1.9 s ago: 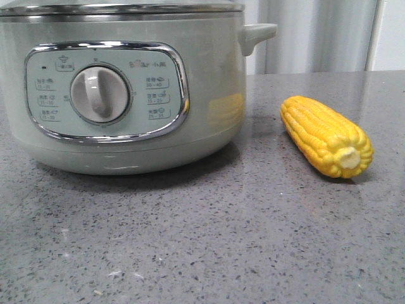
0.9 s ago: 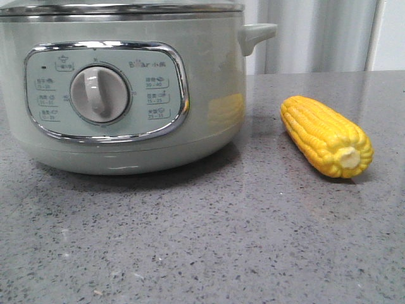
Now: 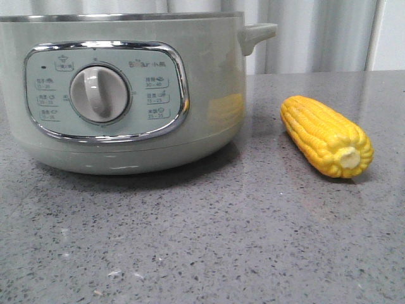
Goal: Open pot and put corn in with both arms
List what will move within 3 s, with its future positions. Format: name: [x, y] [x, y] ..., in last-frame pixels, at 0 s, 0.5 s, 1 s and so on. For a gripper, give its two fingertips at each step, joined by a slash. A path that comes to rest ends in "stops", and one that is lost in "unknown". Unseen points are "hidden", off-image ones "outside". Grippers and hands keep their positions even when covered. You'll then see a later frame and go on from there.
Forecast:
glass pot lid: hidden hidden hidden hidden hidden [3, 125] [8, 148]
right gripper: outside outside [380, 60]/[400, 63] [375, 58]/[394, 61] [365, 53]/[384, 56] [355, 49]/[375, 52] [355, 49]/[375, 52]

